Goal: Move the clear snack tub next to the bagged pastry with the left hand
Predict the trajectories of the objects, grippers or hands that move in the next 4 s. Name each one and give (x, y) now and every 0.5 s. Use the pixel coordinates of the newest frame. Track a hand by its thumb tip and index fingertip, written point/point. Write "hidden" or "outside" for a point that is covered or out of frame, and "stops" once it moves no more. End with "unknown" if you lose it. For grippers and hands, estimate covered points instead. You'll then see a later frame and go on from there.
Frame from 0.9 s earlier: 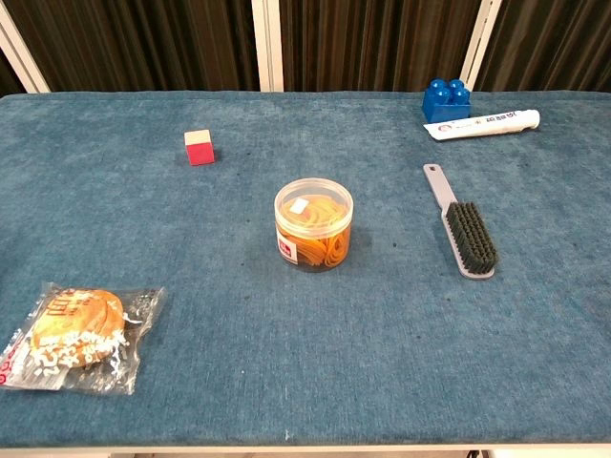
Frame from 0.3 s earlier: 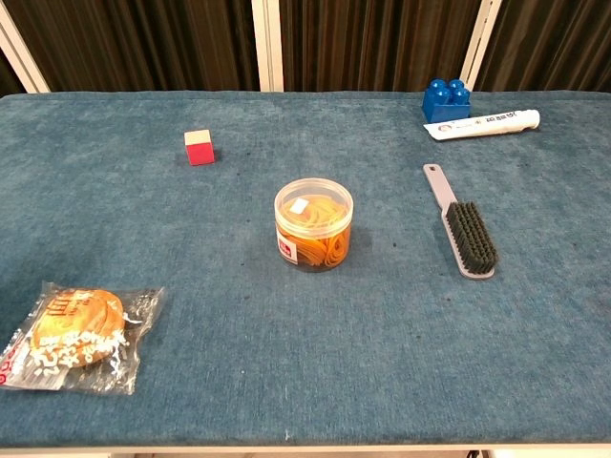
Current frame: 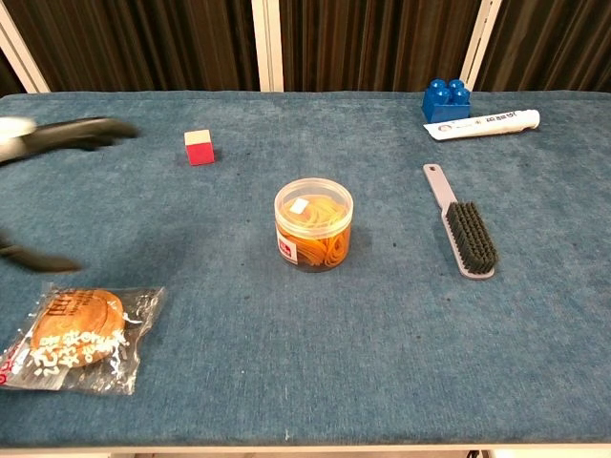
clear tub with orange contents: (313, 225) (313, 225) (314, 223) (314, 211) (149, 175) (86, 220) (78, 250) stops
left robot hand: (78, 266)/(137, 132) (256, 238)/(290, 122) (298, 240)/(324, 160) (318, 227)/(336, 165) (148, 205)/(175, 124) (82, 244)/(111, 168) (66, 273)/(102, 191) (46, 266)/(88, 141) outside

